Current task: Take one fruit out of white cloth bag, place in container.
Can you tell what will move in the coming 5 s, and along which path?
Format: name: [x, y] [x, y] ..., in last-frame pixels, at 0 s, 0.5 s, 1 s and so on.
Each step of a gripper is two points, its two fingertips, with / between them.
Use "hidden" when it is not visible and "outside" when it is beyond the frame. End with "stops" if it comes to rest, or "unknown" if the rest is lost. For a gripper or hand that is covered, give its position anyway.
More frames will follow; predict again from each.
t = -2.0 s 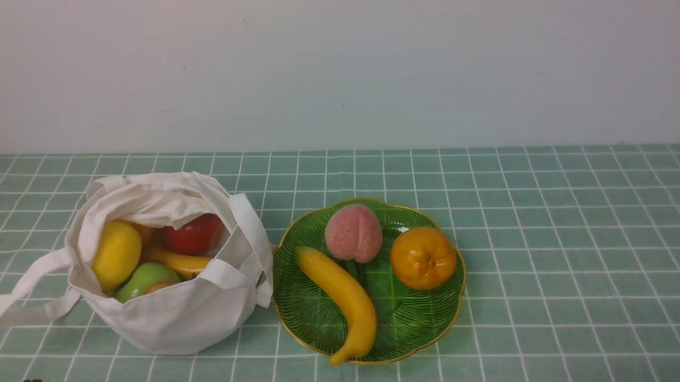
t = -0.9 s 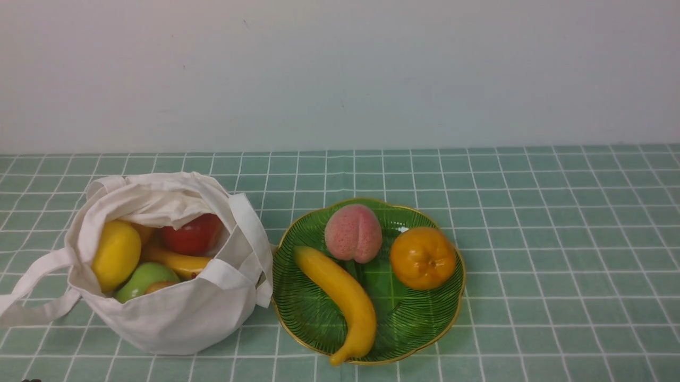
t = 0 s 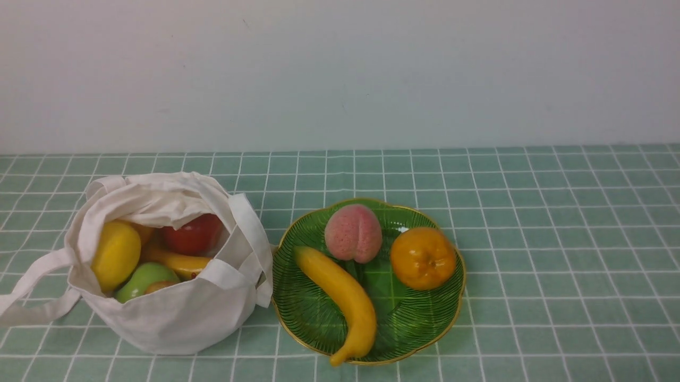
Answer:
yellow lemon: [115, 256] [115, 256] [115, 256] [107, 257] [99, 258] [95, 263] [90, 268] [96, 270] [129, 268] [167, 278] [172, 277]
white cloth bag: [168, 263] [168, 263] [168, 263] [161, 264] [154, 265] [151, 267] [148, 269] [155, 273] [181, 277] [216, 286] [218, 287]
green leaf-pattern plate: [368, 281] [368, 281] [368, 281] [368, 281] [368, 281] [368, 281] [368, 281] [368, 281] [376, 281] [402, 279] [404, 279]
long yellow banana: [343, 298] [343, 298] [343, 298] [343, 298] [343, 298] [343, 298] [343, 298] [343, 298] [352, 298] [383, 298] [385, 298]
pink peach: [354, 233] [354, 233] [354, 233] [354, 233] [354, 233] [354, 233] [354, 233] [354, 233] [360, 234] [380, 235] [380, 233]
large dimpled orange: [423, 258] [423, 258] [423, 258] [423, 258] [423, 258] [423, 258] [423, 258] [423, 258] [430, 256] [452, 248] [454, 248]
green apple: [147, 288] [147, 288] [147, 288] [140, 287] [134, 287] [128, 289] [123, 292] [138, 295] [175, 296] [208, 307] [210, 308]
red apple: [192, 231] [192, 231] [192, 231] [186, 235] [179, 238] [175, 241] hidden hidden [198, 250] [228, 258] [230, 259]
short yellow banana: [181, 262] [181, 262] [181, 262] [173, 262] [165, 261] [163, 262] hidden [172, 268] [206, 277] [237, 284] [239, 284]
brown kiwi: [164, 295] [164, 295] [164, 295] [153, 295] [143, 295] [136, 295] [130, 296] [158, 304] [207, 313] [236, 319] [238, 318]
robot's left gripper: outside [50, 227]/[50, 227] [132, 234]/[135, 235] [87, 228]/[123, 234] [72, 225]/[111, 234] [70, 240]/[113, 248] [77, 254]/[124, 265] [72, 244]/[121, 250] [111, 247]/[160, 247] [147, 259]/[191, 260] [148, 247]/[196, 249]

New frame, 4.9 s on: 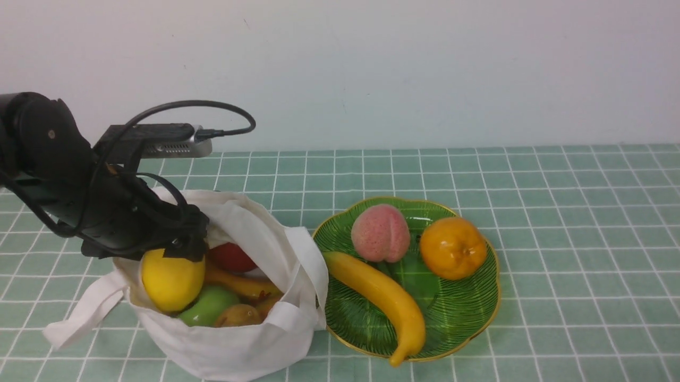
yellow lemon: [172, 277] [173, 277] [173, 277] [172, 299] [167, 289] [218, 253] [296, 269] [374, 286] [437, 300] [438, 304] [439, 307]
green apple: [209, 308] [212, 310] [215, 312] [212, 323] stops
robot's left gripper: [149, 252]/[197, 253] [151, 245]/[198, 249] [155, 256]/[199, 262] [159, 286]/[198, 291] [151, 268]/[192, 272] [194, 223]/[234, 225] [390, 206]/[430, 214] [431, 262]/[468, 271] [424, 224]/[470, 237] [299, 27]/[299, 27] [98, 142]/[98, 142]

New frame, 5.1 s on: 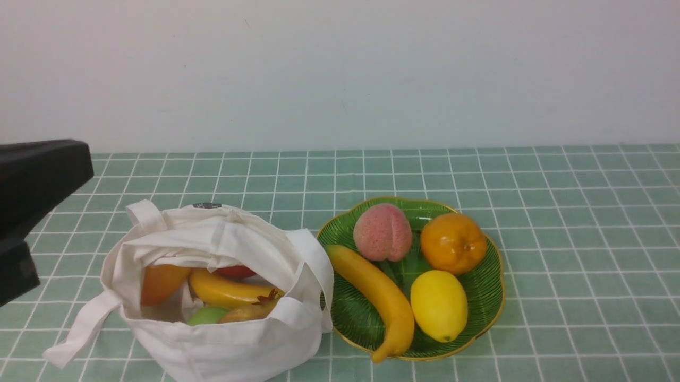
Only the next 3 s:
robot's left gripper: [86, 156]/[86, 156] outside outside outside stops

